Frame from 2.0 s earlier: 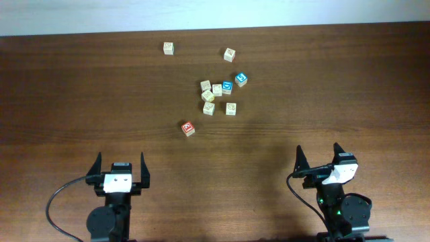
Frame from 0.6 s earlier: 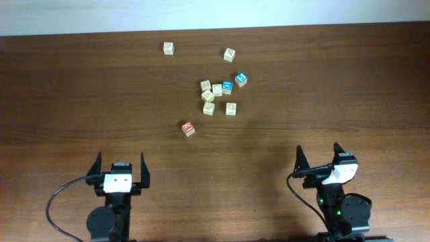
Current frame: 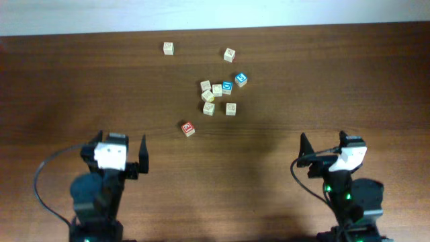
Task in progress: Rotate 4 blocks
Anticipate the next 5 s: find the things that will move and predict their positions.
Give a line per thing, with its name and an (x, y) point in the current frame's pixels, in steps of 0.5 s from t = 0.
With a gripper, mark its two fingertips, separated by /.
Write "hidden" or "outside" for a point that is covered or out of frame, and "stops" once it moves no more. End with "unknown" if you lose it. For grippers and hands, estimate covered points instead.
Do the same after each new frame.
cream wooden block with round mark: (231, 109) (231, 109) (231, 109) (231, 109) (232, 110) (234, 112) (243, 125) (248, 134) stops
cream wooden block with green side: (209, 108) (209, 108) (209, 108) (209, 108) (209, 108) (209, 108) (209, 108) (209, 108) (209, 108) (212, 112) (229, 131)
robot's left gripper: (103, 133)/(142, 137) (108, 84)/(144, 88) (127, 91)/(154, 89) (118, 97)/(149, 88) (117, 98)/(149, 88) (117, 98)/(149, 88) (116, 98)/(149, 88) (117, 98)/(149, 88) (106, 99)/(139, 88) (93, 104)/(125, 91) (93, 106)/(126, 92)
robot's right gripper: (303, 134)/(338, 131) (294, 88)/(329, 88) (264, 92)/(290, 94) (231, 83)/(250, 87) (228, 104)/(239, 105) (231, 109)/(242, 110) (234, 115)/(241, 116) (239, 124)/(258, 124) (201, 102)/(216, 104) (203, 106)/(216, 106) (224, 129)/(232, 128)

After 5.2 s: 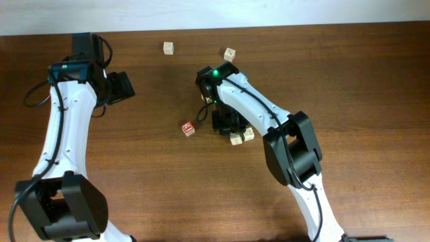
red letter block: (188, 129) (188, 129) (188, 129) (188, 129) (203, 134) (218, 136) (226, 133) stops
wooden block with yellow side: (208, 96) (208, 96) hidden hidden hidden hidden hidden (208, 97) hidden (210, 127) (212, 132)
robot's left gripper: (93, 106)/(126, 92) (93, 106)/(126, 93) (88, 107)/(121, 93) (71, 115)/(103, 97) (71, 115)/(103, 98) (74, 116)/(106, 99) stops
robot's right gripper: (231, 137)/(239, 136) (226, 137)/(241, 135) (189, 117)/(205, 112) (184, 137)/(196, 130) (196, 135)/(204, 132) (219, 133)/(228, 131) (205, 111)/(228, 107) (191, 100)/(208, 88) (201, 103)/(211, 97) (206, 132)/(212, 130) (210, 141)/(219, 138)

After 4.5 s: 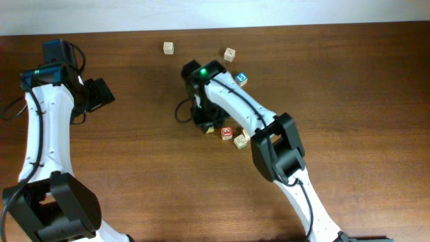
cream wooden block with green side: (241, 142) (241, 142) (241, 142) (241, 142) (241, 142) hidden hidden hidden (234, 131) (234, 131) hidden
robot's left gripper: (75, 118)/(107, 101) (75, 118)/(107, 101) (75, 119)/(107, 102) (90, 81)/(127, 70) (90, 80)/(127, 69) (90, 80)/(126, 68) (90, 80)/(126, 68) (90, 81)/(127, 70) (90, 81)/(127, 70) (94, 83)/(129, 72) (95, 83)/(131, 72)
robot's right gripper: (206, 132)/(212, 130) (210, 141)/(219, 138) (202, 96)/(218, 93) (264, 118)/(277, 118) (249, 158)/(250, 158) (242, 148)/(243, 148) (240, 143)/(240, 143) (238, 138)/(238, 138) (226, 107)/(227, 107) (221, 134)/(222, 134) (224, 136)/(225, 136)

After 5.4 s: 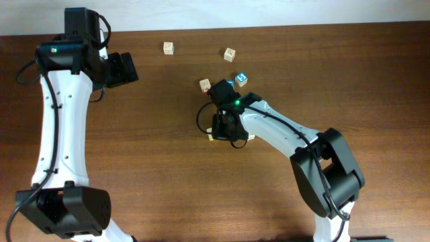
robot's right gripper: (224, 136)/(224, 136) (218, 137)/(219, 137) (216, 105)/(217, 105) (215, 115)/(215, 114) (215, 123)/(215, 123) (222, 106)/(222, 106) (222, 120)/(222, 120) (223, 126)/(223, 126) (232, 99)/(232, 99) (234, 125)/(234, 125) (231, 125)/(231, 125)

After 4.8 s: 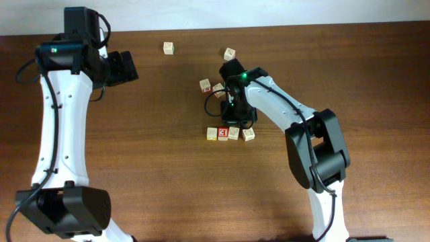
cream wooden block with round mark: (249, 134) (249, 134) (247, 134) (245, 134) (239, 133) stops
robot's left gripper: (95, 84)/(131, 72) (95, 84)/(131, 72) (95, 82)/(131, 71) (95, 81)/(131, 70) (95, 81)/(131, 69) (95, 78)/(130, 66) (102, 84)/(136, 73) (102, 84)/(136, 73) (102, 82)/(136, 71) (91, 72)/(129, 59) (90, 71)/(128, 58)
robot's right gripper: (232, 125)/(232, 125) (228, 126)/(228, 126) (261, 112)/(261, 112) (255, 136)/(255, 136) (245, 138)/(245, 138) (219, 111)/(224, 110) (202, 115)/(207, 114) (207, 126)/(210, 126) (213, 110)/(216, 110) (252, 84)/(257, 84) (236, 118)/(240, 118)

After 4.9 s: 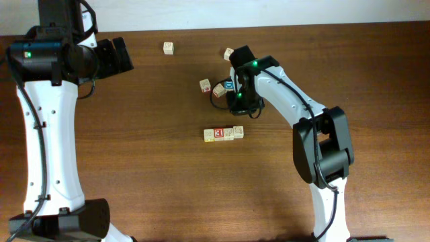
robot's left gripper: (90, 71)/(128, 59) (90, 71)/(128, 58) (90, 71)/(128, 58) (90, 71)/(128, 58) (90, 71)/(128, 58) (90, 70)/(128, 57) (91, 71)/(129, 57) (138, 74)/(146, 72) (168, 92)/(169, 92) (186, 110)/(186, 110) (189, 113)/(189, 113)
robot's right gripper: (235, 114)/(238, 113) (234, 123)/(238, 122) (234, 125)/(238, 124) (236, 119)/(241, 118) (248, 130)/(258, 130) (245, 137)/(254, 136) (252, 116)/(258, 115) (264, 48)/(264, 48) (282, 97)/(283, 97) (297, 94)/(298, 94) (270, 129)/(270, 129)

